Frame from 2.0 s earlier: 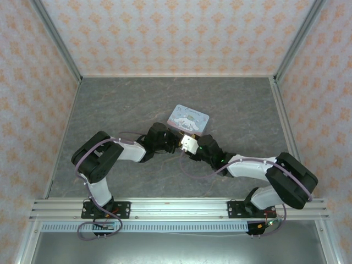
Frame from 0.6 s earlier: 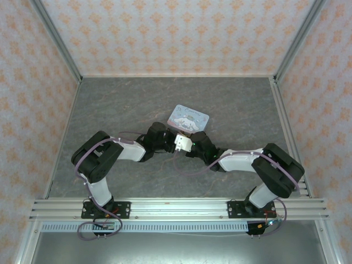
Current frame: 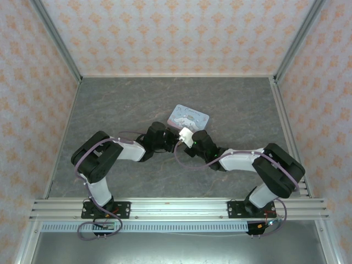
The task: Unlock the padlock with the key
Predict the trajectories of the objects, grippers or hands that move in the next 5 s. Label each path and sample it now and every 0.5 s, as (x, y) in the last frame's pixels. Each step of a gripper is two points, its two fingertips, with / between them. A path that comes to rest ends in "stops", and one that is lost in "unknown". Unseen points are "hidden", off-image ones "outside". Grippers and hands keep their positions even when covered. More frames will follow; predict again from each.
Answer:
robot's left gripper: (184, 137)/(184, 137) (183, 138)/(183, 136) (175, 140)/(178, 131) (166, 137)/(171, 126) (178, 141)/(182, 134) (180, 141)/(183, 136) (183, 138)/(183, 138) (183, 138)/(183, 137) (183, 133)/(183, 133) stops
robot's right gripper: (186, 138)/(186, 138) (185, 138)/(185, 138) (184, 138)/(184, 138) (184, 138)/(184, 138) (183, 141)/(183, 141) (184, 142)/(184, 142) (183, 144)/(187, 141) (186, 144)/(195, 138) (188, 146)/(192, 146) (186, 142)/(188, 142) (186, 138)/(186, 138)

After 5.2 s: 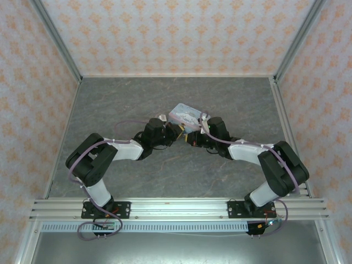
robot's left gripper: (183, 130)/(183, 130) (184, 132)/(184, 132) (183, 134)/(183, 133) (184, 134)/(184, 133) (184, 134)/(184, 134) (184, 135)/(184, 134) (184, 134)/(184, 134) (184, 134)/(184, 133) (182, 134)/(183, 133) (181, 137)/(183, 133) (165, 130)/(171, 121)
robot's right gripper: (186, 137)/(186, 138) (193, 140)/(198, 140) (192, 145)/(198, 140) (191, 148)/(195, 141) (187, 142)/(191, 135) (186, 139)/(189, 135) (186, 138)/(186, 138) (187, 137)/(187, 137) (185, 136)/(185, 136) (185, 137)/(186, 137) (188, 139)/(188, 139)

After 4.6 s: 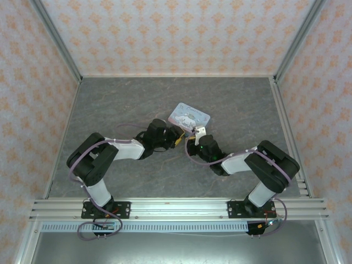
blue and pink cartoon tin box: (189, 120) (189, 120) (189, 120) (189, 120) (183, 120) (177, 120) stops
small metal key: hidden hidden hidden hidden hidden (190, 136) (186, 140) (182, 144) (181, 144) stops
robot's left gripper: (181, 138)/(184, 132) (162, 124)/(169, 114) (167, 118)/(177, 112) (164, 123)/(174, 118) (160, 133)/(169, 126) (161, 135)/(170, 129) (158, 138)/(168, 130) (153, 133)/(163, 125) stops
robot's right gripper: (187, 139)/(187, 138) (188, 139)/(188, 139) (187, 140)/(187, 140) (187, 139)/(188, 139) (190, 140)/(190, 140) (191, 138)/(191, 138) (194, 133)/(200, 137) (186, 130)/(191, 133) (180, 131)/(184, 134) (180, 132)/(183, 134) (182, 134)/(183, 135)

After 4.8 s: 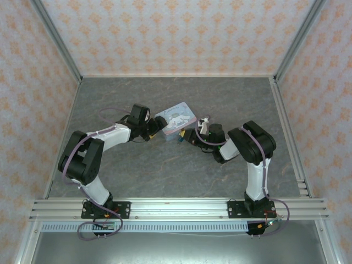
small teal padlock: (181, 137) (184, 134) (188, 130) (197, 133) (204, 149) (207, 165) stops
small metal key: (179, 142) (182, 139) (185, 136) (194, 139) (203, 154) (205, 170) stops
robot's left gripper: (155, 134)/(165, 125) (155, 133)/(165, 125) (155, 133)/(165, 125) (151, 129)/(163, 121) (134, 116)/(148, 108) (129, 119)/(144, 111) (125, 119)/(142, 111) (102, 122)/(122, 114) (95, 129)/(116, 125) (100, 129)/(120, 126) (103, 126)/(123, 123)
robot's right gripper: (181, 133)/(183, 134) (184, 135)/(184, 135) (189, 130)/(189, 130) (197, 130)/(197, 130) (208, 148)/(208, 148) (210, 163)/(211, 163) (211, 152)/(219, 155) (225, 131)/(245, 135) (243, 132)/(263, 137) (240, 122)/(259, 127) (238, 120)/(256, 124)

